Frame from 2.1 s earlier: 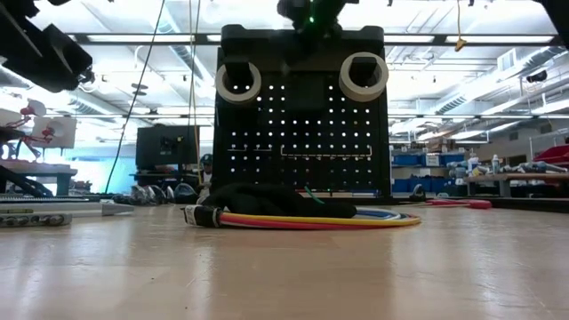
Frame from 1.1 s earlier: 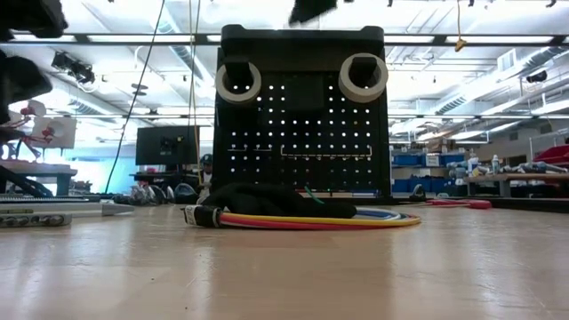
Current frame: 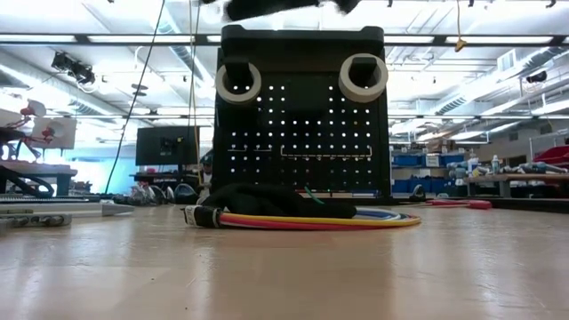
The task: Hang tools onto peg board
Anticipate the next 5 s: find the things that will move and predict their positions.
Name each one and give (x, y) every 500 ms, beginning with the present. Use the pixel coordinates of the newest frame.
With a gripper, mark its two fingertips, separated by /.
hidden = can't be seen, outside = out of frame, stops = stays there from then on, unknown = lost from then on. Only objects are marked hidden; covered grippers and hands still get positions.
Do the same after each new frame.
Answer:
gray screwdriver bit holder: (32, 220) (32, 220) (32, 220) hidden hidden hidden hidden hidden hidden (68, 219) (68, 219)
gray screwdriver bit holder: (3, 226) (18, 228) (18, 228) hidden hidden hidden hidden hidden hidden (199, 37) (284, 52)
robot's left gripper: outside outside (1, 238)/outside (27, 233)/outside outside outside outside (7, 217)/outside (1, 118)/outside (11, 115)/outside (64, 96)/(51, 95)
robot's right gripper: (193, 2)/(219, 19) outside/(48, 161) (6, 195)/(55, 195) outside/(32, 233) outside/(38, 226) outside/(33, 225) outside/(35, 228) (15, 243)/(48, 238) (22, 169)/(48, 171) (244, 9)/(252, 9) (285, 54)/(293, 54)

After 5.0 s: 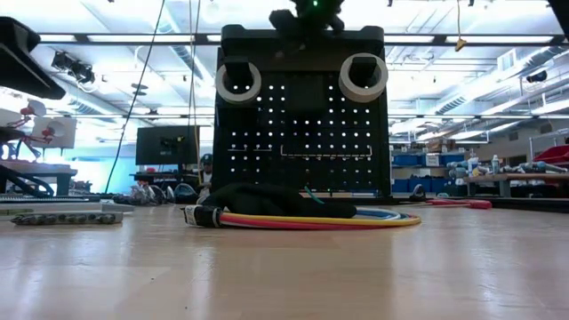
gray screwdriver bit holder: (68, 219) (68, 219) (68, 219) (68, 219) (68, 219) (68, 219) (76, 214) (107, 148) (122, 103) (120, 92) (184, 84)
gray screwdriver bit holder: (284, 52) (305, 71) hidden hidden hidden hidden hidden hidden hidden hidden hidden
robot's left gripper: (64, 96)/(51, 95) (80, 103)/(72, 102) (38, 124)/(1, 116) (65, 183)/(40, 183) (66, 230)/(34, 236) (56, 238)/(36, 244) (57, 226)/(40, 226) (100, 150)/(93, 132) (118, 113)/(112, 89) (123, 101)/(112, 72) (153, 41)/(132, 7)
robot's right gripper: (285, 54)/(293, 54) (289, 65)/(302, 65) (265, 20)/(277, 24) outside/(233, 5) (234, 44)/(249, 61) (231, 40)/(247, 56) (190, 40)/(206, 46) (122, 97)/(139, 77) (137, 112)/(147, 95) (143, 99)/(146, 95) (272, 38)/(274, 35)

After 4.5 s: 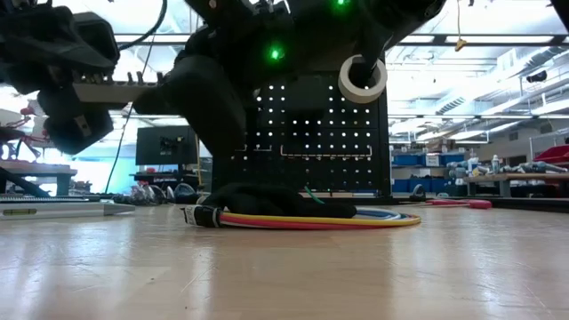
gray screwdriver bit holder: (120, 92) (184, 84) (248, 76) (288, 73) (289, 72) (290, 73) (298, 74) (308, 77) stops
robot's left gripper: (123, 101)/(112, 72) (153, 41)/(132, 7) (145, 112)/(128, 92) (128, 131)/(104, 112) (113, 139)/(93, 134) (40, 119)/(4, 100) outside outside outside outside outside
robot's right gripper: (143, 99)/(146, 95) (272, 38)/(274, 35) (297, 38)/(299, 36) (300, 80)/(304, 76) (303, 74)/(309, 67) (279, 49)/(287, 48) (288, 54)/(296, 54) (287, 60)/(294, 60) (284, 59)/(291, 59) outside (245, 14)/(254, 22)

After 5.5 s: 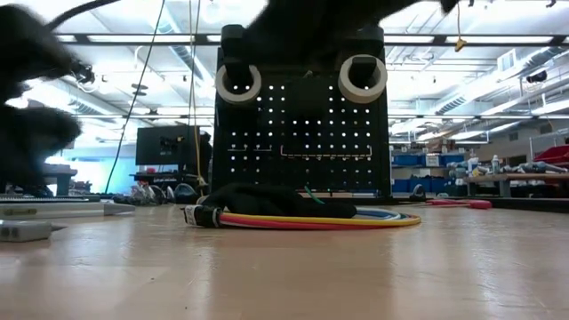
gray utility knife: (25, 231) (25, 231) (25, 231) hidden (123, 68) (218, 50) (287, 47) (297, 63) (305, 76) stops
robot's left gripper: (47, 187)/(25, 184) (89, 120)/(76, 113) (95, 90)/(86, 83) (116, 59)/(107, 48) outside outside outside outside outside outside (69, 98)/(60, 90)
robot's right gripper: (229, 53)/(239, 60) (16, 133)/(83, 140) outside/(73, 226) (8, 283)/(57, 272) (41, 133)/(72, 135) (257, 32)/(264, 29) (298, 63)/(304, 61) (296, 72)/(306, 70) (278, 38)/(289, 37) outside/(246, 3) (217, 39)/(232, 46)

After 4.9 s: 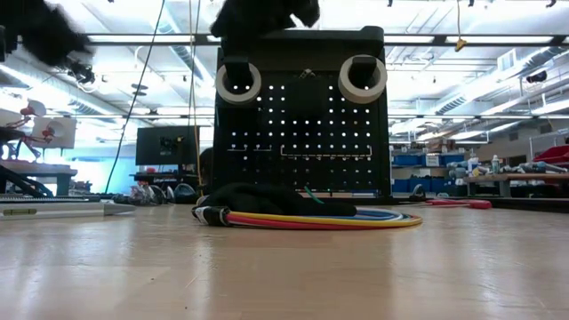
gray spirit level: (62, 210) (62, 210) (78, 213) (68, 218) (71, 218) (80, 216) (126, 120) (180, 1) hidden hidden hidden
robot's left gripper: (88, 61)/(80, 51) (53, 162)/(48, 155) (79, 204)/(74, 196) (138, 118)/(124, 101) (120, 108)/(105, 95) (116, 126)/(92, 109) outside outside outside outside outside
robot's right gripper: (218, 33)/(233, 40) (214, 45)/(229, 52) (209, 41)/(224, 50) (140, 87)/(164, 95) (46, 204)/(120, 197) (102, 259)/(138, 247) (210, 53)/(230, 68) outside outside outside outside

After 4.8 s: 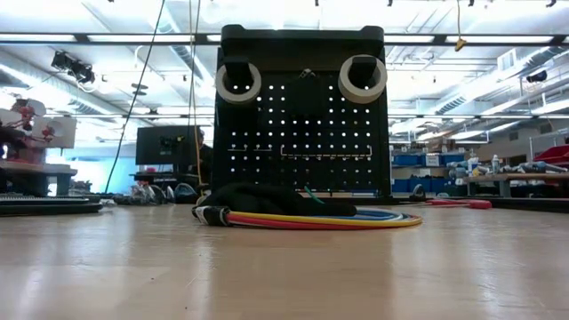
black hacksaw: (49, 206) (49, 206) (49, 206) (49, 206) (49, 206) (49, 206) (49, 206) (49, 206) (49, 206) (55, 206) (165, 206)
robot's left gripper: outside outside outside (260, 32)/(262, 30) (255, 42)/(258, 39) (251, 46)/(257, 41) outside outside (77, 155)/(79, 154) (60, 209)/(64, 209) (176, 171)/(179, 164)
robot's right gripper: outside outside outside/(354, 9) (342, 0)/(352, 16) outside/(352, 17) outside/(353, 16) outside/(352, 16) (283, 5)/(293, 19) (257, 65)/(269, 70) (254, 72)/(267, 78) (255, 78)/(268, 83)

